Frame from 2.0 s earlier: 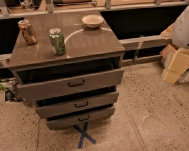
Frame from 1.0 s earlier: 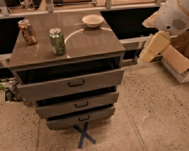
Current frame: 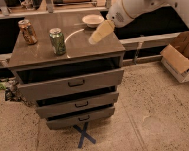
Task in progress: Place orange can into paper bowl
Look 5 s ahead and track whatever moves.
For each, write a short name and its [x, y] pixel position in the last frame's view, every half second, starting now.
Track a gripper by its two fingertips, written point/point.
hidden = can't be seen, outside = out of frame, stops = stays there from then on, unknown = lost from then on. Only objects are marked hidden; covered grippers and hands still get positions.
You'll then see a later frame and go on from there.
robot gripper: [92, 42]/[91, 39] [82, 34]/[81, 31] [72, 26]/[71, 23] [60, 21]/[59, 18] [45, 20]/[45, 18] [39, 22]/[38, 20] [37, 27]/[37, 25] [37, 34]/[36, 30] [31, 37]/[30, 31] [27, 39]/[26, 31] [23, 39]/[23, 31]

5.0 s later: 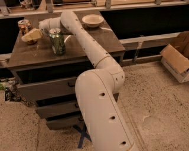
orange can: [28, 32] [28, 32] [29, 30] [38, 26] [59, 18] [80, 9] [86, 7] [90, 7] [97, 5] [102, 5] [103, 5]
robot gripper: [23, 39]/[23, 31] [21, 37]/[22, 31] [24, 34]/[24, 29] [33, 29]/[33, 25] [53, 20]/[55, 16] [74, 11]/[77, 8] [80, 8]/[84, 5] [84, 7]/[89, 5] [91, 5]/[97, 3] [97, 4]/[104, 3] [97, 4]/[105, 3]

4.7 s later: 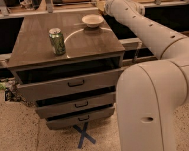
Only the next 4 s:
orange can: [103, 5] [102, 5] [101, 7] [99, 9] [98, 10] [97, 12] [95, 14] stops
robot gripper: [98, 4]/[105, 3] [97, 5]/[104, 3] [96, 7]/[103, 5] [94, 9]/[101, 7] [93, 11]/[101, 9] [91, 12]/[101, 10] [84, 12]/[103, 9] [84, 8]/[105, 5] [88, 0]/[108, 0]

